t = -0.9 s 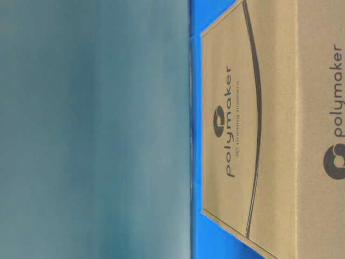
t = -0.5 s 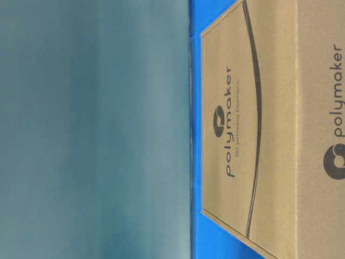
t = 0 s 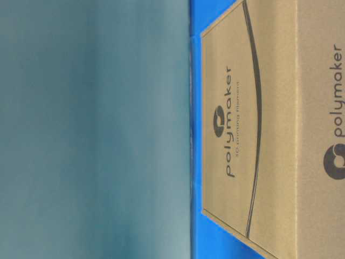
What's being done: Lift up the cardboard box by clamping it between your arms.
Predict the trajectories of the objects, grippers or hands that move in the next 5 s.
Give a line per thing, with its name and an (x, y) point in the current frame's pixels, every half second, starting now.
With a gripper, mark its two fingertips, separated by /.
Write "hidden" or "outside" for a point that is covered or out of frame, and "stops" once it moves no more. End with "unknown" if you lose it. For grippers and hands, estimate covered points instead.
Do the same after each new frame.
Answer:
brown Polymaker cardboard box: (285, 127) (285, 127) (285, 127) (285, 127) (284, 128) (283, 130) (266, 132) (172, 129) (62, 129) (21, 124) (21, 124)
left gripper: outside outside outside (272, 251)/(275, 258) (265, 240)/(270, 248) (262, 240)/(265, 246) (242, 241)/(245, 246) (152, 246)/(155, 252) (67, 248)/(70, 254) (36, 240)/(38, 246) (37, 238)/(40, 244)
right gripper: outside outside outside outside outside outside (236, 24)/(238, 19) (147, 22)/(149, 17) (65, 18)/(67, 12) (34, 12)/(36, 7) (35, 12)/(37, 6)

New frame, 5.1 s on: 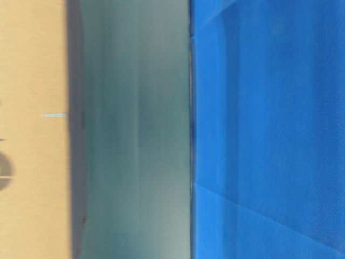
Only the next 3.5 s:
brown Polymaker cardboard box: (23, 124) (135, 124) (220, 126) (260, 127) (277, 128) (282, 129) stops
left gripper: (39, 238)/(42, 244) (124, 236)/(126, 242) (191, 235)/(194, 241) (233, 235)/(236, 240) (256, 237)/(259, 243) (263, 240)/(265, 246) (264, 242)/(267, 248) outside
right gripper: (37, 12)/(39, 6) (117, 13)/(119, 8) (185, 16)/(188, 11) (227, 16)/(229, 11) (249, 17)/(251, 11) (254, 14)/(256, 8) (256, 9)/(258, 3) outside

